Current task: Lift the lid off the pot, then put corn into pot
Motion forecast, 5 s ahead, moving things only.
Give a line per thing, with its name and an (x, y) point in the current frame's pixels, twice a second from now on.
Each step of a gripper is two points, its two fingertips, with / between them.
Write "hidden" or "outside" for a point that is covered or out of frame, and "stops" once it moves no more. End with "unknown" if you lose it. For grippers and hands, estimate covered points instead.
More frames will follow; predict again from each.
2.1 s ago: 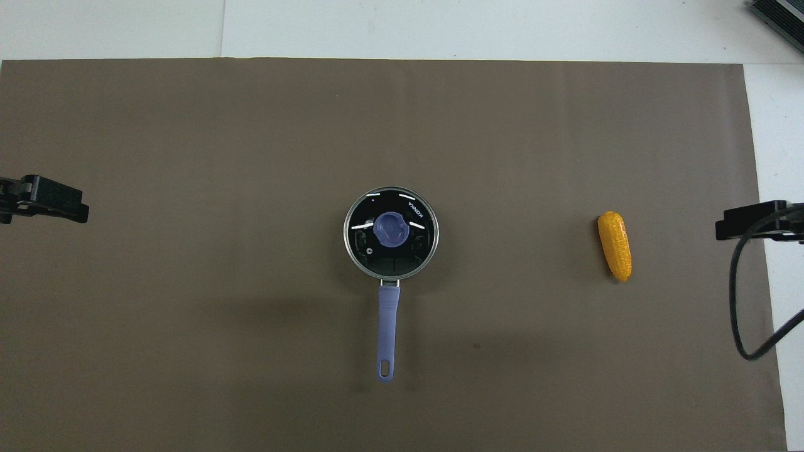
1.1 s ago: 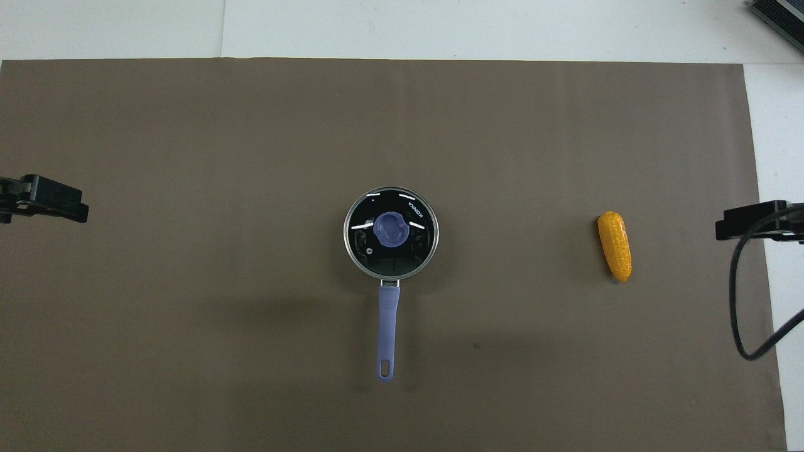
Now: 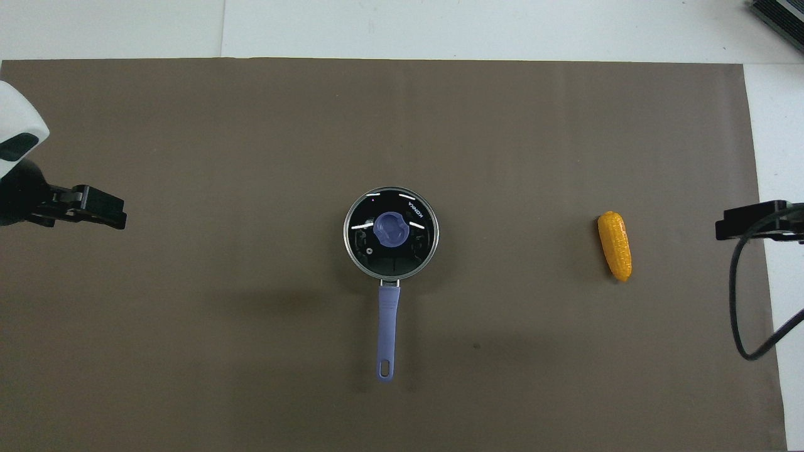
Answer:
glass lid with blue knob: (391, 232) (391, 232) (391, 232) (391, 232) (391, 232) (391, 232) (391, 232) (392, 231) (388, 225) (337, 213) (250, 210)
robot's left gripper: (119, 220)/(51, 219) (176, 222)/(116, 216) (250, 218)/(195, 208) (344, 224)/(294, 219) (404, 236)/(353, 236) (421, 235)/(372, 236) (417, 226)/(368, 228) (408, 226)/(375, 228) (400, 215)/(368, 220) (346, 200)/(311, 204) (255, 200)/(219, 199)
robot's right gripper: (801, 234)/(723, 231) (801, 234)/(723, 231) (801, 234)/(723, 231) (801, 234)/(723, 231) (801, 234)/(723, 231) (801, 234)/(723, 231) (801, 234)/(723, 231) (783, 227)/(708, 230) (704, 201)/(648, 207) (651, 212)/(607, 225) (638, 223)/(597, 236)

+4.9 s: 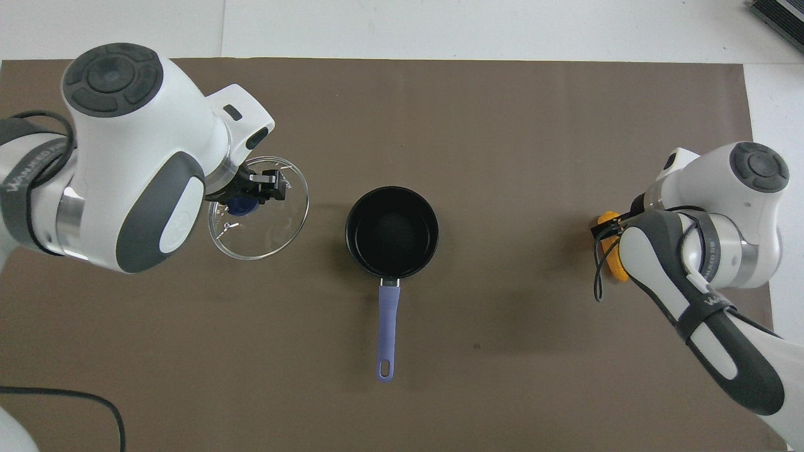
glass lid with blue knob: (258, 208) (209, 220) (156, 243) (142, 265) (145, 280) stops
yellow corn cob: (614, 246) (614, 246) (618, 241) (622, 218) (512, 207) (432, 216) (390, 226) (389, 231) stops
robot's left gripper: (264, 197)/(228, 197) (211, 210)/(177, 207) (158, 235)/(125, 229) (142, 259)/(113, 252) (147, 281)/(107, 271) (145, 266)/(97, 258) (156, 225)/(103, 225) (113, 203)/(51, 204) (79, 221)/(10, 220) (57, 235)/outside (58, 235)/outside
robot's right gripper: (638, 222)/(598, 235) (630, 229)/(596, 240) (622, 230)/(605, 234) (627, 204)/(606, 204) (530, 194)/(508, 190) (441, 202)/(421, 198) (399, 218)/(380, 216) (399, 225)/(381, 223) (399, 228)/(381, 227) (413, 232)/(373, 230) (429, 211)/(381, 207)

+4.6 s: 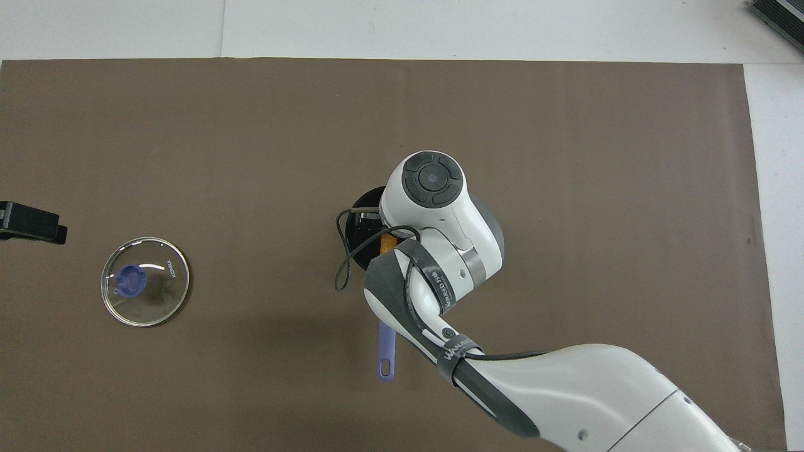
robot's right gripper: (415, 229)/(373, 227) (452, 202)/(401, 195) (552, 200)/(491, 190) (671, 209)/(599, 197) (800, 220)/(718, 198) outside/(746, 230) outside/(731, 233) stops

